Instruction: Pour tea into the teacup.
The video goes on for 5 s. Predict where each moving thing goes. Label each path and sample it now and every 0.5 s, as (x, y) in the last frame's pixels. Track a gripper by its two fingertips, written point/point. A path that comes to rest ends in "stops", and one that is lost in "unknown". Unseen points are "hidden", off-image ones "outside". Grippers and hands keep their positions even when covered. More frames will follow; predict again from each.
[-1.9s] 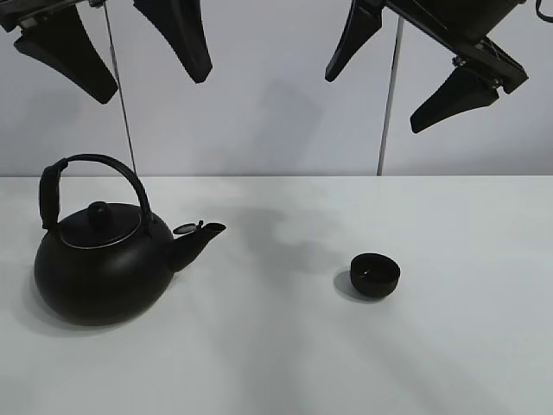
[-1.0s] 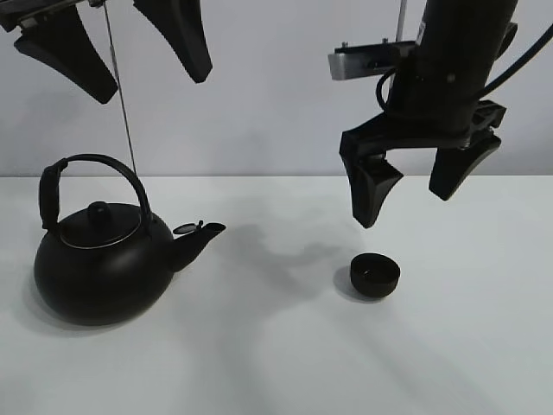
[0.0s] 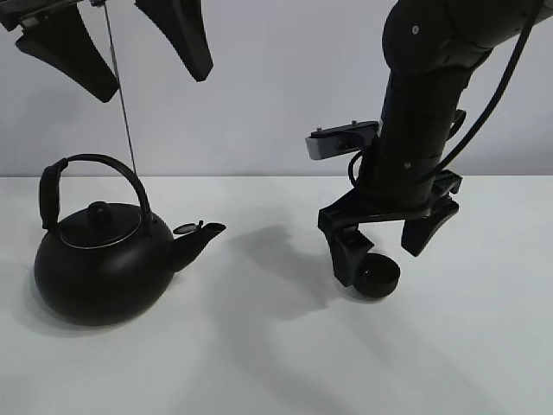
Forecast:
small black teacup: (375, 276) (375, 276) (375, 270) (374, 259) (360, 252) (317, 253) (288, 257) (288, 266) (288, 274) stops
right gripper: (345, 284)/(412, 253) (348, 285)/(399, 264) (351, 280)/(392, 263) (352, 270)/(391, 253) (339, 263)/(375, 246) (296, 265)/(330, 248) (267, 269)/(300, 252) (268, 279)/(302, 261) (269, 288)/(304, 268) (264, 291)/(310, 262) (274, 265)/(337, 232)

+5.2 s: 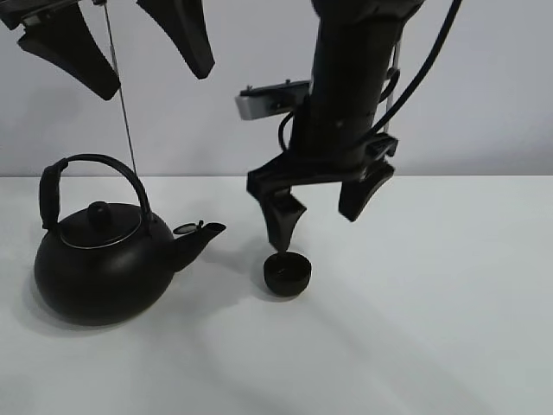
left gripper: (112, 95)/(206, 75) (112, 95)/(206, 74) (112, 95)/(206, 74) (112, 95)/(206, 74) (112, 95)/(206, 74) (116, 90)/(209, 69) (121, 91)/(116, 73) (73, 166)/(64, 155) (83, 193)/(68, 187) (91, 188)/(74, 185) (88, 188)/(71, 185)
right gripper: (280, 252)/(349, 219) (347, 119)/(436, 128) (363, 66)/(458, 86) (362, 61)/(459, 84) (358, 104)/(454, 123) (352, 100)/(444, 120) (333, 58)/(417, 82) (325, 31)/(406, 58) (324, 25)/(404, 53) stops

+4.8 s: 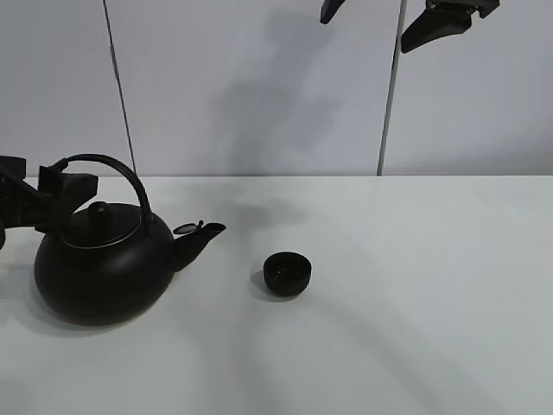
black teapot with arched handle: (111, 252) (107, 253) (103, 252) (156, 209) (171, 214) (182, 215) (186, 210) (190, 216) (191, 214) stops
left gripper: (96, 187)/(76, 184) (79, 189)/(65, 187) (71, 188)/(60, 186) (133, 145)/(122, 143) (156, 149)/(145, 145) (173, 149)/(161, 145) (181, 144)/(169, 139) (187, 149)/(176, 145) (192, 147)/(180, 143) stops

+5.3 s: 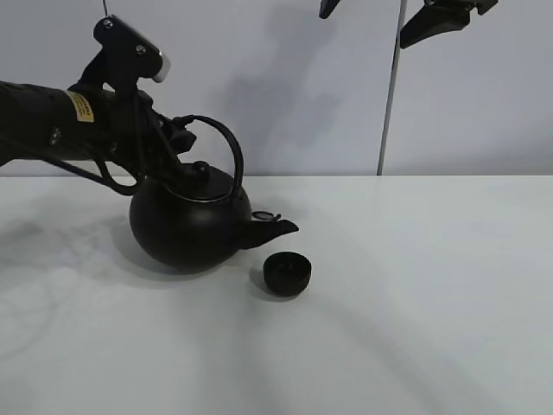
black teapot with arched handle: (197, 209) (166, 224) (142, 237) (137, 243) (135, 247) (135, 249) (137, 248) (139, 254) stops
left gripper: (192, 144)/(181, 139) (149, 158)/(137, 154) (114, 170)/(102, 167) (109, 176)/(97, 174) (106, 181)/(95, 178) (106, 182)/(95, 180) (107, 181)/(95, 179) (111, 186)/(96, 184) (121, 177)/(94, 178) (128, 173)/(91, 174) (124, 133)/(66, 141)

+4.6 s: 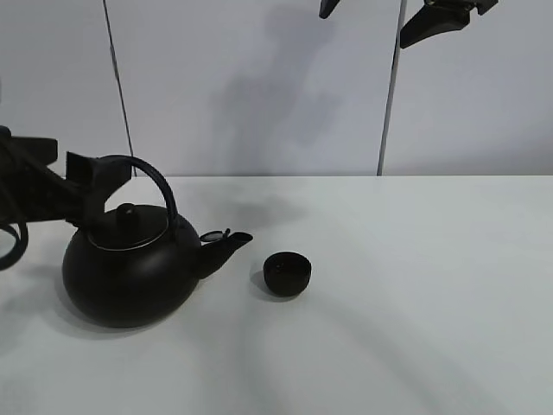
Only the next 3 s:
left gripper: (130, 171)/(91, 173) (122, 119)/(57, 128) (115, 66)/(23, 84) (95, 49)/(78, 56) (67, 81)/(169, 57) (57, 100)/(151, 63) (58, 96)/(150, 60)
right gripper: (322, 17)/(402, 46) (322, 17)/(402, 46) (322, 17)/(402, 46) (322, 18)/(401, 47) (323, 38)/(406, 70) (323, 71)/(412, 105) (319, 70)/(408, 106)

